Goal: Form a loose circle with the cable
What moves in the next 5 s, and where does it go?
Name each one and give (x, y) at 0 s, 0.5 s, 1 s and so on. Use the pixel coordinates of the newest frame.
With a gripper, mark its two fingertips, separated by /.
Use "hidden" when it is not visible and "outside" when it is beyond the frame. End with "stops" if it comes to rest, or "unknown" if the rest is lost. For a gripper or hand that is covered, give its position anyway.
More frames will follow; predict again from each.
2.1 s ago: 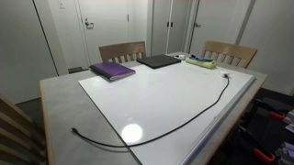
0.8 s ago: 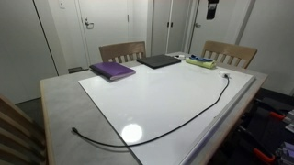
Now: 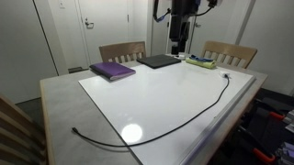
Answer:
gripper: (181, 52)/(175, 54) (166, 63)/(159, 68) (166, 63)/(159, 67) (153, 73)/(145, 80) (134, 87)/(123, 98) (120, 100)/(103, 117) (109, 107)/(89, 125) (101, 117)/(79, 139) (97, 125)/(75, 149) (97, 127)/(77, 150) (95, 128)/(84, 141)

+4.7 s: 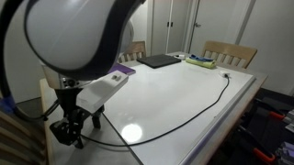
black cable: (161, 126) (162, 123) (163, 119) (163, 112) (170, 110) (176, 110) (182, 110) (187, 109) (189, 106) (189, 102) (190, 98)
gripper: (96, 128)/(80, 147) (94, 129)/(90, 134) (97, 123)/(96, 124) (98, 104)/(97, 105) (111, 91)/(111, 92) (131, 86)/(130, 86) (146, 81)/(146, 81) (146, 80)/(146, 81) (148, 74)/(147, 74) (152, 73)/(151, 73) (161, 72)/(160, 71)

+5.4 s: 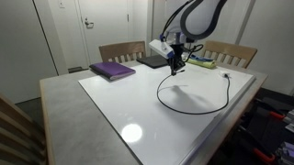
gripper: (174, 75)/(173, 75) (192, 83)/(192, 83) (198, 82)/(196, 77) (199, 73)/(191, 65) (199, 67)/(187, 61) (199, 67)/(185, 61) (207, 64)/(191, 61) (218, 59)/(202, 59) (227, 64)/(211, 64) (236, 69)/(219, 69) (235, 71)/(219, 70)

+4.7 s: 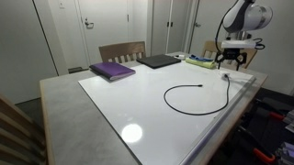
white power adapter: (224, 74) (224, 74) (224, 74) (224, 74) (223, 73) (223, 73) (221, 73) (214, 73) (207, 73) (200, 72) (185, 69)
gripper: (237, 70)/(220, 69) (235, 71)/(219, 70) (231, 71)/(216, 70) (233, 70)/(219, 70) (236, 73)/(222, 73) (234, 77)/(222, 75) (225, 75)/(217, 74) (210, 74)/(203, 74) (208, 74)/(202, 75) (202, 72)/(198, 74) (183, 68)/(181, 71)

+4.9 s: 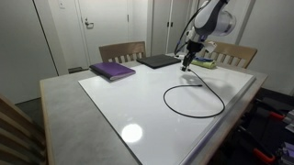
black cable: (194, 98) (193, 98) (192, 98) (191, 98) (190, 97) (188, 97) (187, 97) (186, 99) stops
white power adapter: (185, 69) (182, 69) (177, 69) (173, 70) (169, 69) (168, 69) (167, 71) (169, 80) (179, 86) (170, 86) (172, 90)
gripper: (186, 69)/(184, 71) (182, 69)/(180, 71) (177, 69)/(176, 72) (169, 70)/(172, 74) (169, 70)/(172, 74) (163, 68)/(167, 72) (163, 71)/(171, 74) (164, 82)/(174, 83) (173, 88)/(184, 87) (164, 87)/(174, 88) (166, 91)/(177, 92)

